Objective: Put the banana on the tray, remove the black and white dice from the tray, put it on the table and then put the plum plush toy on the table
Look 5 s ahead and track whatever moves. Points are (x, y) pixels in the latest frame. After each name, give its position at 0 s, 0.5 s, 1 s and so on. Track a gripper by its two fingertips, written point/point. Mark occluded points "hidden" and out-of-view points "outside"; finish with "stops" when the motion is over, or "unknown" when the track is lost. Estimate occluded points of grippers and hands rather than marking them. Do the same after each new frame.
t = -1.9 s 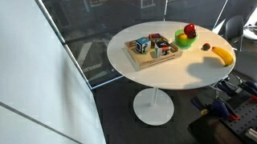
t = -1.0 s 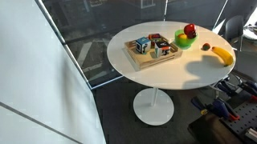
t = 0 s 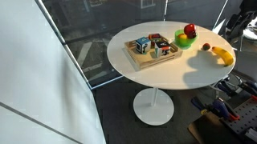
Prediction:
yellow banana: (224, 55) (224, 55) (224, 55) (224, 55) (224, 55) (224, 55) (225, 55) (225, 54) (225, 52) (219, 46) (214, 40)
gripper: (241, 30)/(228, 35) (241, 31)/(227, 36) (238, 36)/(225, 42) (236, 44)/(223, 49) (236, 49)/(221, 53) (234, 51)/(219, 54) (231, 54)/(218, 57) (227, 56)/(221, 57) (229, 54)/(223, 56) (228, 46)/(223, 49) (218, 38)/(214, 41)

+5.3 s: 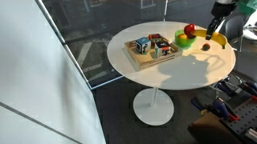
yellow banana: (210, 36) (210, 36) (209, 35) (197, 33) (182, 35) (170, 37) (162, 38) (157, 41) (154, 51) (145, 55) (141, 55)
gripper: (211, 36)/(208, 39) (209, 34)/(206, 38) (209, 35)/(206, 38) (199, 33)/(196, 37) (182, 34)/(180, 38) (170, 36)/(170, 40) (163, 37)/(162, 41) (158, 40)/(156, 44) (156, 41)/(154, 47) (160, 38)/(156, 46) (168, 36)/(161, 44)

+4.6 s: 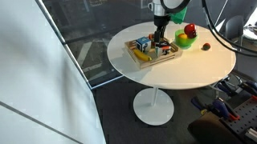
gripper: (162, 38)/(157, 46) (169, 35)/(161, 43) (169, 37)/(159, 43) (170, 37)/(159, 42) (170, 38)/(159, 43) (171, 41)/(159, 46) (171, 43)/(159, 47) (171, 44)/(159, 48) (171, 45)/(159, 49) (168, 47)/(160, 49) (165, 47)/(162, 48)

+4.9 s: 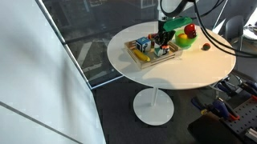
black and white dice: (162, 48) (162, 45) (164, 44) (168, 49) (172, 55) (175, 60) (177, 63) (178, 66) stops
gripper: (165, 47)/(162, 49) (165, 43)/(162, 45) (168, 42)/(166, 43) (174, 46)/(172, 48) (177, 51)/(176, 53) (179, 57)/(178, 59) (182, 60)/(181, 62) (183, 57)/(181, 65) (183, 55)/(181, 64) (184, 47)/(179, 55) (187, 38)/(178, 44)

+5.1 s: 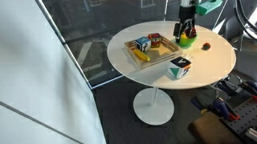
dark purple plum: (192, 34) (192, 34) (192, 34) (192, 34) (192, 34) (192, 34) (192, 34) (192, 34) (194, 36) (195, 40) (193, 47)
gripper: (187, 37)/(178, 43) (193, 31)/(181, 35) (199, 28)/(186, 31) (198, 28)/(185, 31) (197, 30)/(185, 34) (197, 32)/(188, 35) (196, 33)/(189, 36) (196, 32)/(189, 34) (199, 31)/(192, 34) (199, 38)/(193, 41) (196, 46)/(190, 49)

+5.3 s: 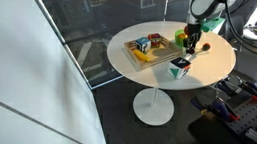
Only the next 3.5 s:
gripper: (193, 49)/(188, 52) (194, 47)/(186, 52) (195, 47)/(186, 52) (197, 42)/(188, 47) (201, 37)/(192, 43) (208, 32)/(198, 39) (214, 26)/(204, 32) (214, 21)/(203, 27)

